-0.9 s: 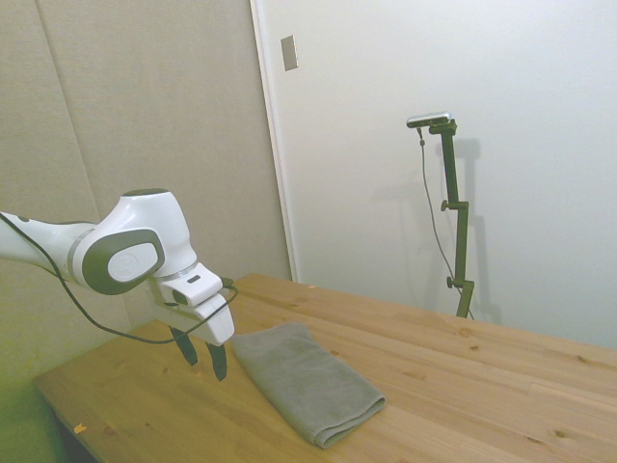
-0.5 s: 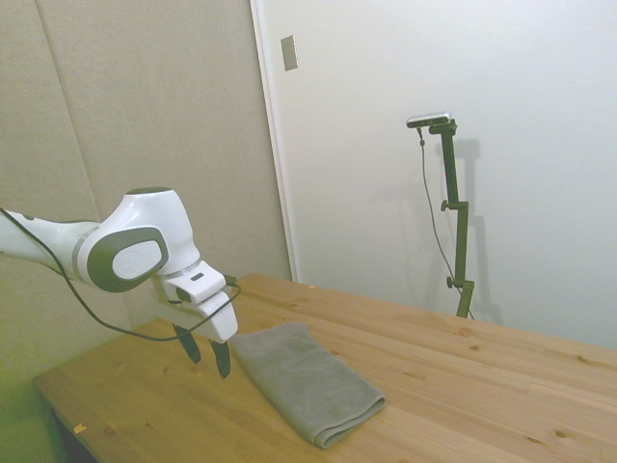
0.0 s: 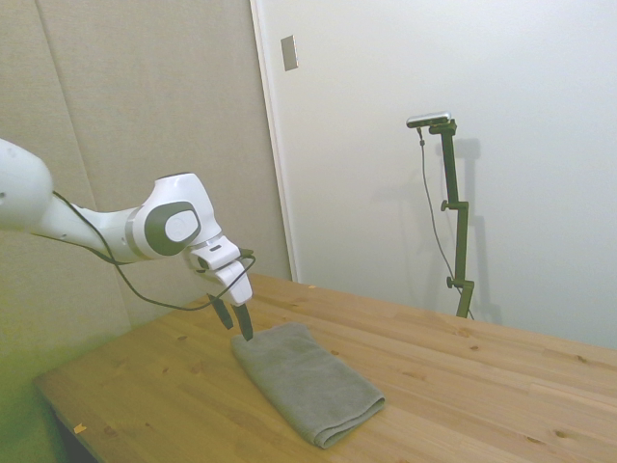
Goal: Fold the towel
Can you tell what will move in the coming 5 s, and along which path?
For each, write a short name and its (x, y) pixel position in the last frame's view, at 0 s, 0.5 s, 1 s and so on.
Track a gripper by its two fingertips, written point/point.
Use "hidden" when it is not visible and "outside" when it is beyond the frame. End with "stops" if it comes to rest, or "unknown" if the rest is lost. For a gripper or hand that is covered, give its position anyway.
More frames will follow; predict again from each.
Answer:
gripper: (251, 334)/(234, 325) (244, 310)/(232, 306) (254, 328)/(244, 328) (255, 329)/(245, 329) (259, 332)/(250, 332) (267, 337)/(258, 336) (271, 342)/(263, 340) (274, 346)/(265, 344) (272, 348)/(265, 346) (268, 347)/(266, 347) (267, 333)/(267, 333)

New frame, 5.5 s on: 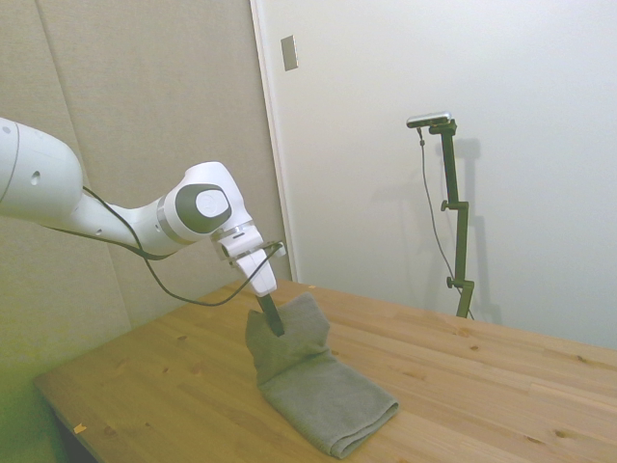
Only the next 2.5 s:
gray towel: (315, 380) (329, 392) (340, 404) (342, 408) stops
gripper: (279, 329)/(279, 329) (300, 357)/(300, 357) (328, 392)/(328, 392) (336, 392)/(336, 392) (344, 396)/(338, 388) (329, 387)/(313, 367)

